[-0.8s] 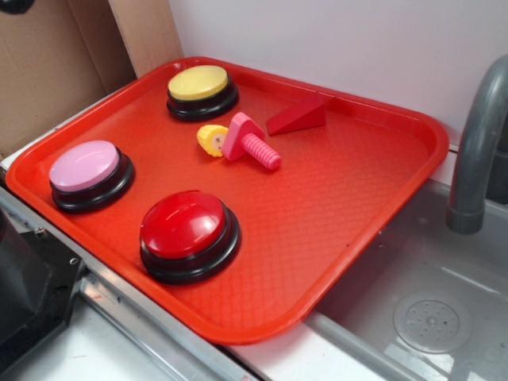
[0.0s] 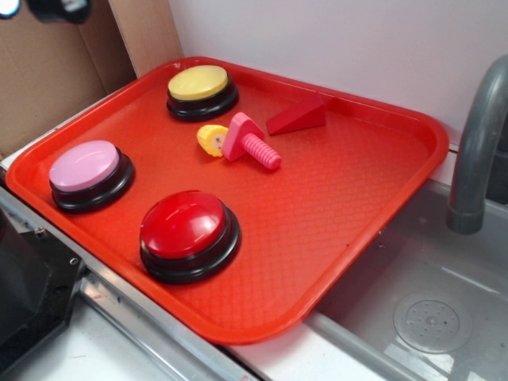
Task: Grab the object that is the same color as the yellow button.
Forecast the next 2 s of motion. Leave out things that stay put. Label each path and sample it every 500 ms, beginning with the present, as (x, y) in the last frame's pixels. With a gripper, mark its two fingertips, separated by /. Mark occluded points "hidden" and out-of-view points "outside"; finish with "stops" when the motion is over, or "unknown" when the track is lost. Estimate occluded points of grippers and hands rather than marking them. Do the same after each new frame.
robot's right gripper: (12, 14)/(70, 16) (80, 49)/(150, 32) (144, 95)/(200, 71) (188, 143)/(238, 121) (204, 162)/(252, 139)

